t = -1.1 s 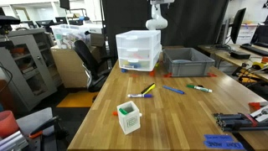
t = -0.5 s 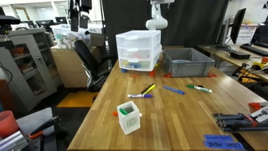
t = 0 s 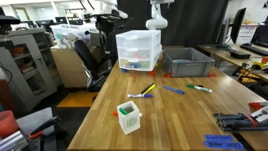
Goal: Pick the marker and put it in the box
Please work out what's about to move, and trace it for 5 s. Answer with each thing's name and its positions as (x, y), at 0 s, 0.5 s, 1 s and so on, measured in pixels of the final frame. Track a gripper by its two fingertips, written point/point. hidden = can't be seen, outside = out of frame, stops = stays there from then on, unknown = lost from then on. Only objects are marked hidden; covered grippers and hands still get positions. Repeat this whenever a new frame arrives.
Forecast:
white marker with blue cap: (140, 96) (140, 96) (140, 96) (140, 96) (140, 96) (140, 96) (140, 96) (140, 96) (140, 97) (140, 90) (139, 78)
gripper: (108, 58)/(103, 53) (109, 59)/(105, 53) (124, 72)/(121, 64) (134, 84)/(132, 75) (139, 91)/(140, 81) (146, 94)/(146, 84) (146, 98)/(147, 89) (146, 102)/(148, 94) (147, 100)/(147, 97) (146, 94)/(147, 93) (148, 76)/(148, 75)

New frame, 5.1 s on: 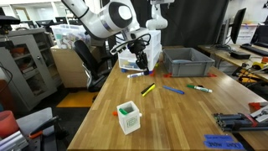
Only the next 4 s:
white marker with blue cap: (139, 74) (135, 76) (131, 82) (129, 89) (140, 96) (145, 97) (138, 99) (136, 105) (135, 105)
gripper: (147, 74)/(148, 73) (142, 74)/(144, 74) (128, 78)/(131, 77) (134, 87)/(137, 86) (146, 93)/(149, 93) (149, 95)/(152, 94) (143, 96)/(146, 95) (138, 96)/(146, 95) (129, 75)/(145, 73)

